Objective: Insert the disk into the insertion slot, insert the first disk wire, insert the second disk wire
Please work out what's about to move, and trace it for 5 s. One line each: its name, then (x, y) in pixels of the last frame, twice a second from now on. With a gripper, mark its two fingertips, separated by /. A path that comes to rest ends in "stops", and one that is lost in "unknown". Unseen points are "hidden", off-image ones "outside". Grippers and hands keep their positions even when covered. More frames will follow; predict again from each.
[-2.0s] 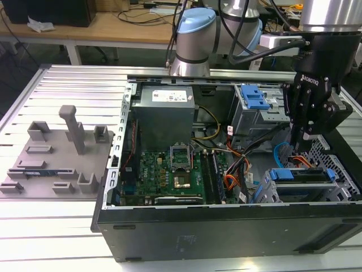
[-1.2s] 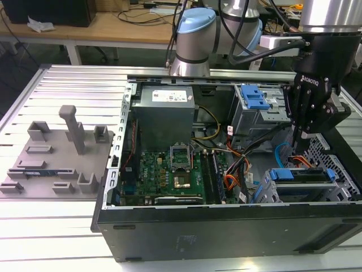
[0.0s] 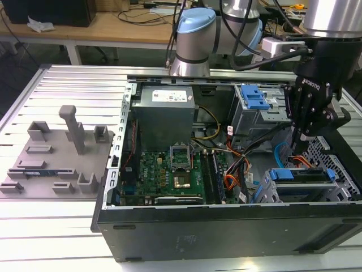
gripper: (297, 148)/(299, 150) (299, 149)/(301, 151) (296, 144)/(297, 146) (294, 142)/(296, 144) (296, 141)/(298, 144) (296, 142)/(298, 144) (300, 143)/(301, 145) (302, 146)/(303, 149) (303, 150)/(305, 153) (305, 154)/(306, 157) (305, 157)/(307, 160)

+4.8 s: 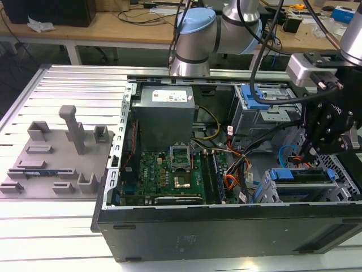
gripper: (305, 155)/(306, 158) (306, 160)/(307, 163) (305, 161)/(306, 164) (305, 162)/(307, 165) (306, 164)/(307, 166) (306, 164)/(307, 167) (305, 165)/(307, 167) stops

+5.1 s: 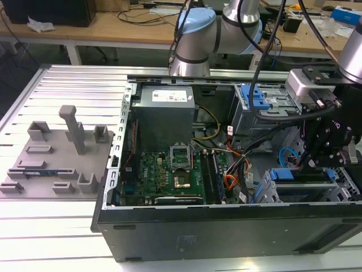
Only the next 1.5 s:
gripper: (304, 167)/(306, 170) (303, 167)/(306, 173) (304, 160)/(310, 172) (310, 146)/(318, 158)

